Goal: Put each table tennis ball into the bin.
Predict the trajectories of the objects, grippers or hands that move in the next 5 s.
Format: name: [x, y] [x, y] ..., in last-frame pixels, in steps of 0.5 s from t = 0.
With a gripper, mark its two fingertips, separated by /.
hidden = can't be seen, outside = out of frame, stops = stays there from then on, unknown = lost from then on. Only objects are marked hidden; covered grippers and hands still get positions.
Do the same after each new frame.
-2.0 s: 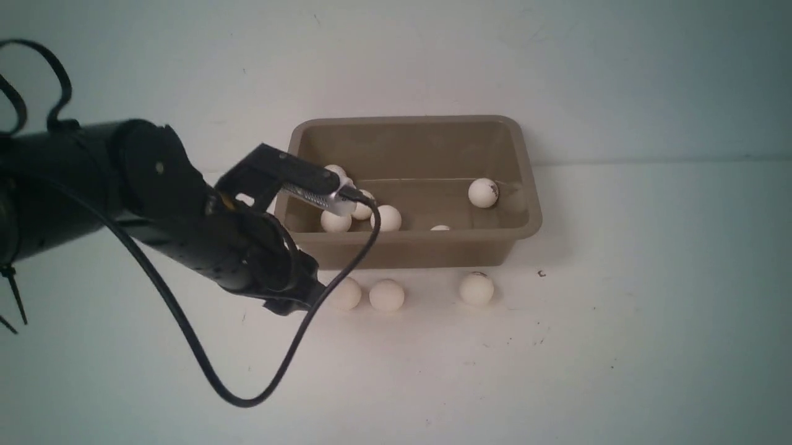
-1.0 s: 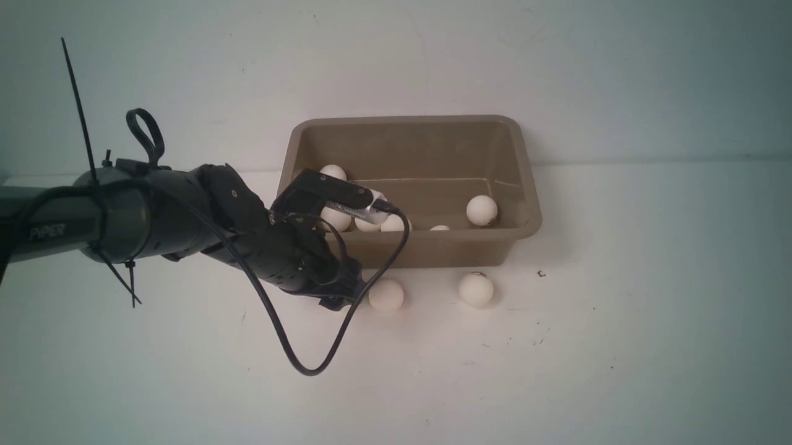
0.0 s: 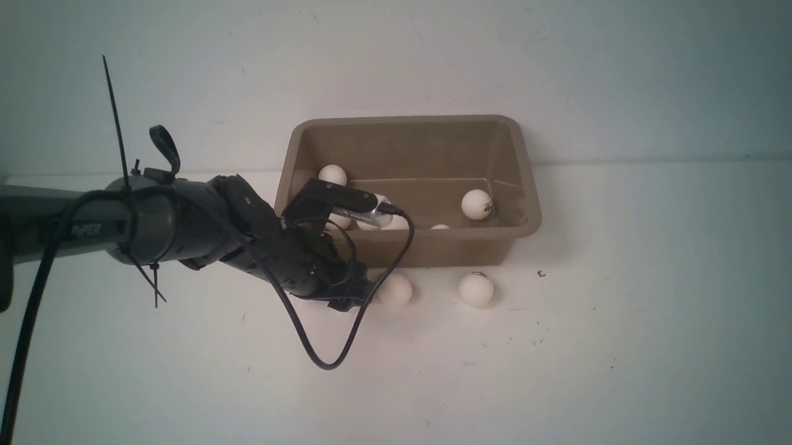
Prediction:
white table tennis ball: [358, 289] [357, 304] hidden hidden hidden hidden [376, 206] [386, 210] stops
white table tennis ball: [395, 290] [395, 290] [391, 290] [383, 293] [379, 295] [378, 295] [377, 295] [376, 295] [377, 295] [377, 295] [392, 293]
robot's left gripper: [341, 286]/[371, 296] [350, 305]/[375, 314] [316, 308]/[344, 318] [359, 148]/[386, 159] [373, 198]/[399, 216] [317, 164]/[347, 184] [275, 255]/[289, 264] [326, 296]/[350, 304] [358, 282]/[388, 294] [362, 287]/[391, 301] [375, 294]/[404, 309]

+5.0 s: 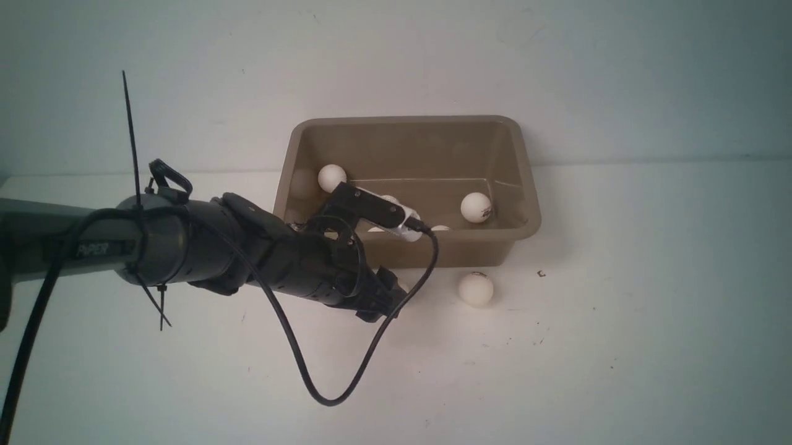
white table tennis ball: [387, 209] hidden hidden hidden hidden hidden [408, 215] [422, 205] stops
white table tennis ball: [392, 293] [402, 290] [417, 288] [425, 288] [408, 240] [398, 200] [404, 193] [404, 187] [422, 185] [452, 184] [444, 185]
robot's left gripper: [375, 294]/[404, 309] [394, 280]/[422, 294] [408, 279]/[435, 290] [423, 281]/[447, 290] [403, 274]/[427, 289] [373, 163]/[399, 183] [394, 179]/[424, 206] [340, 103]/[341, 104] [196, 195]/[196, 195] [189, 235]/[189, 235] [189, 248]/[190, 248]
robot's right gripper: outside outside outside outside outside outside outside outside [719, 251]/[747, 232] [559, 290]/[588, 281] [490, 292]/[517, 284]

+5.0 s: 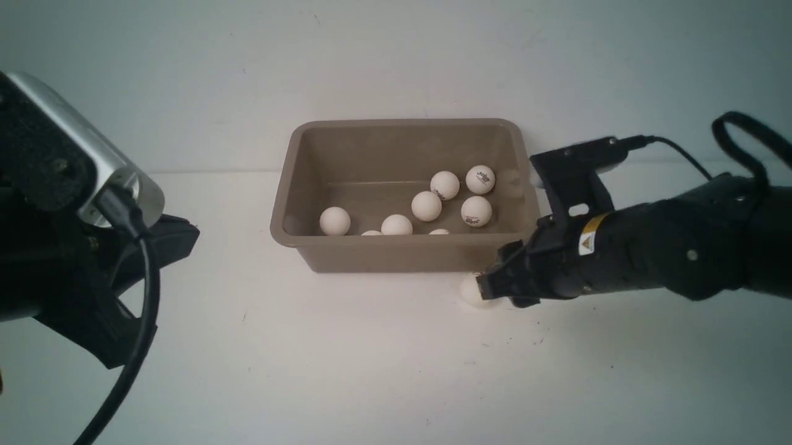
robot's left gripper: [189, 248]/[190, 248] [194, 262]/[194, 263] [192, 261]/[193, 261] [195, 274]/[195, 274] [198, 273]/[199, 273] stops
robot's right gripper: [490, 292]/[517, 284] [470, 287]/[498, 279] [465, 294]/[501, 281] [466, 284]/[501, 272] [474, 279]/[509, 268] [472, 293]/[506, 282] [461, 287]/[495, 277] [458, 284]/[486, 276] [464, 301]/[492, 290] [475, 299]/[504, 283] [432, 193]/[462, 176]

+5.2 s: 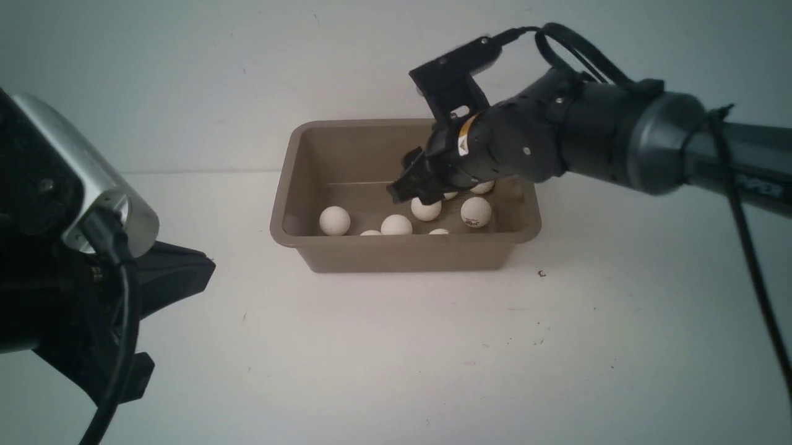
white table tennis ball: [426, 205] [426, 201] [423, 197] [413, 197] [409, 200] stops
robot's left gripper: [203, 270]/[203, 270] [204, 278]/[205, 279] [204, 278]/[205, 279] [82, 190]/[83, 190] [65, 330]/[66, 331] [87, 366]/[88, 366] [82, 362]/[83, 362] outside outside outside outside
robot's right gripper: [414, 180]/[443, 164] [400, 184]/[426, 170] [418, 148]/[441, 133] outside outside outside stops

